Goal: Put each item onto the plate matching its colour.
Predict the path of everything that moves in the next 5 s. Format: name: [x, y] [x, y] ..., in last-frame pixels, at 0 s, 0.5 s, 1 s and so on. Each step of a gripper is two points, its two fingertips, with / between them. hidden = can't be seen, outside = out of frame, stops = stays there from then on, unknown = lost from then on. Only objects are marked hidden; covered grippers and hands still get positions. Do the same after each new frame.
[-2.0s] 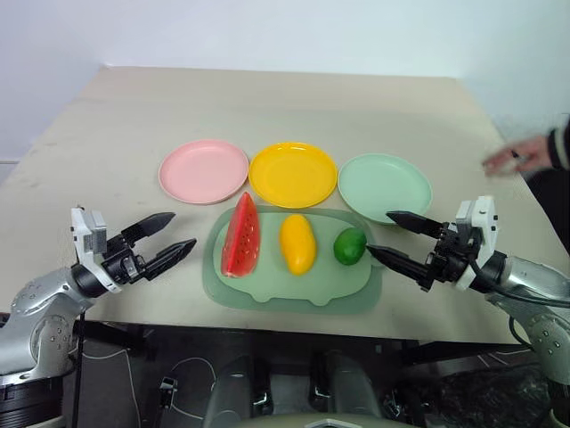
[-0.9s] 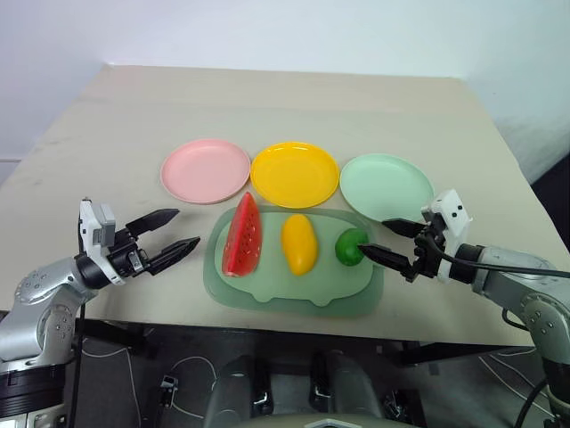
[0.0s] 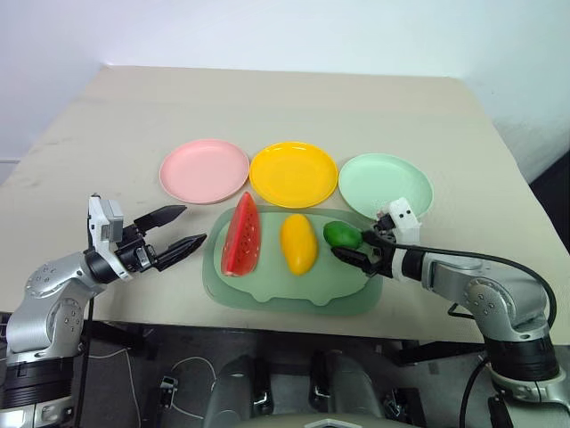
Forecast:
green lime: [343, 235] [360, 210] [392, 184] [382, 185] [379, 184] [379, 184] [377, 183] [375, 183] [370, 183] [365, 183] hidden
yellow mango: [297, 243] [297, 243] [295, 243] [295, 243] [294, 243] [293, 243] [291, 243] [289, 243] [302, 200] [291, 171] [279, 171]
red watermelon slice: [241, 238] [241, 238] [238, 238] [238, 238] [237, 238] [236, 239] [234, 239] [232, 240] [229, 241] stops
right gripper: [354, 233]/[330, 249] [368, 209]/[345, 222] [394, 178]/[376, 194] [411, 174]/[387, 193] [370, 193]/[343, 206] [310, 220]/[284, 233] [305, 227]/[280, 242] [299, 234]/[276, 251] [309, 196]/[289, 211] [297, 166]/[277, 179] [291, 163]/[270, 180]

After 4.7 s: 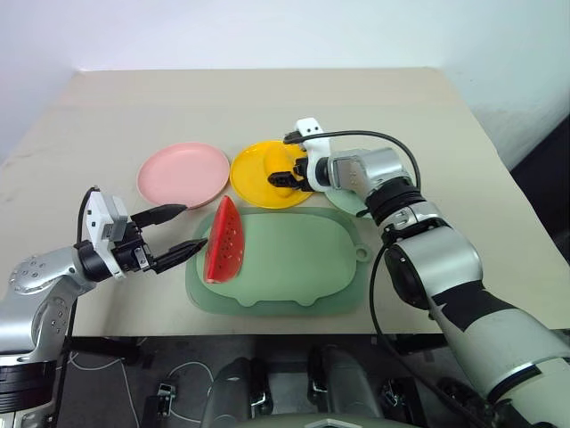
red watermelon slice: [224, 243] [227, 242] [229, 241] [233, 239] [236, 238] [238, 239] [235, 239] [218, 205] [196, 157] [201, 161] [206, 161]
left gripper: [187, 207]/[208, 239] [188, 206]/[213, 235] [190, 206]/[217, 231] [191, 207]/[221, 227] [213, 211]/[240, 225] [229, 220]/[254, 228] [227, 233]/[249, 240] [211, 202]/[231, 206] [187, 159]/[207, 161] [192, 163]/[213, 165] [193, 160]/[216, 163]
right gripper: [288, 166]/[267, 179] [293, 161]/[273, 181] [298, 157]/[278, 182] [305, 165]/[287, 197] [310, 173]/[291, 205] [314, 180]/[295, 211] [315, 181]/[296, 211] [317, 182]/[297, 212] stops

